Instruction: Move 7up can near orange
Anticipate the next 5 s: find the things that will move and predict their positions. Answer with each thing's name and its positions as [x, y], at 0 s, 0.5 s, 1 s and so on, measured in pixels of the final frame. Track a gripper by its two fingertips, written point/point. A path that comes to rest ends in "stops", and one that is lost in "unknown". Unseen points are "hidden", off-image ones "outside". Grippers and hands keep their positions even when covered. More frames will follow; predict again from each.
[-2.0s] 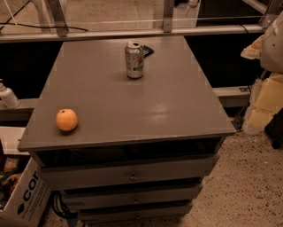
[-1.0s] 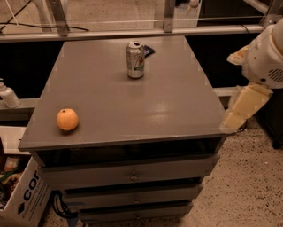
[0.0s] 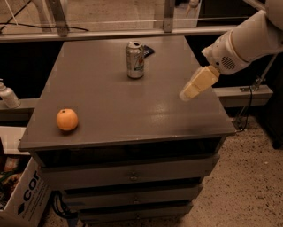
silver 7up can: [134, 60] [134, 60] [134, 60] [134, 60] [134, 60] [134, 60] [134, 60] [130, 61] [124, 61] [120, 62] [120, 62]
robot gripper: [183, 97]/[203, 52] [176, 92]/[199, 53] [170, 88]/[195, 55] [159, 81]/[188, 54] [146, 74]/[179, 52] [131, 69]/[164, 49] [116, 67]/[148, 47] [110, 74]/[140, 53] [113, 79]/[134, 62] [116, 82]/[130, 69] [120, 79]/[129, 70]

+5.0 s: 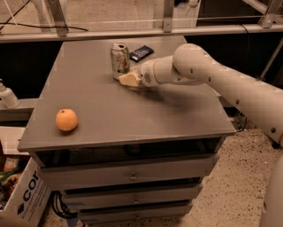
silver 7up can: [120, 62] [122, 61] [126, 61] [121, 58] [114, 55] stops
robot gripper: [120, 79]/[129, 70] [122, 78]/[129, 70] [125, 76]/[128, 72] [123, 77]/[127, 73] [119, 81]/[128, 72] [117, 86]/[137, 68] [122, 85]/[151, 63] [130, 72]/[160, 52] [130, 68]/[159, 47] [126, 69]/[153, 44] [122, 70]/[146, 41]

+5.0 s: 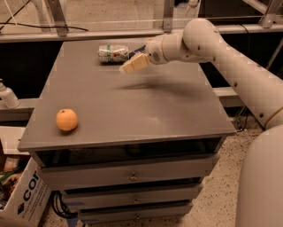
robot gripper: [122, 70]/[146, 41] [117, 72]/[139, 39] [117, 69]/[135, 33] [114, 64]/[132, 26] [112, 64]/[131, 27] [112, 64]/[130, 29] [113, 63]/[129, 33] [115, 57]/[124, 42] [117, 56]/[124, 44] [117, 57]/[123, 45] [121, 60]/[128, 48]

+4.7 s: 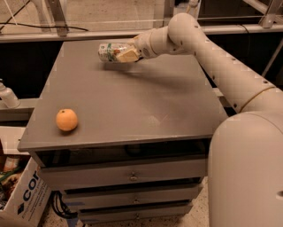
silver 7up can: [115, 53] [120, 57] [123, 63] [124, 68] [123, 74] [121, 82] [116, 93] [109, 103] [103, 110] [99, 115] [98, 118]
robot gripper: [117, 58]/[124, 46] [123, 61]/[129, 49] [127, 68]/[132, 55] [128, 72]/[133, 59] [128, 79]/[133, 66] [127, 87]/[131, 74] [123, 98]/[126, 84] [116, 108]/[119, 93] [111, 114]/[113, 98] [108, 118]/[109, 103] [107, 121]/[107, 106]

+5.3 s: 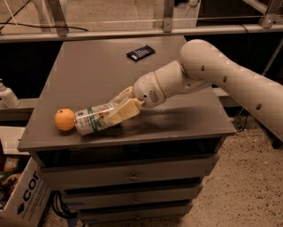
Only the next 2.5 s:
silver 7up can: [98, 119] [99, 116] [101, 111] [100, 107] [100, 107] [99, 104]
robot gripper: [106, 121]/[107, 106] [107, 119]/[109, 104] [107, 116]/[111, 99] [116, 124]/[121, 88] [121, 120]/[126, 82] [125, 115]/[130, 77]

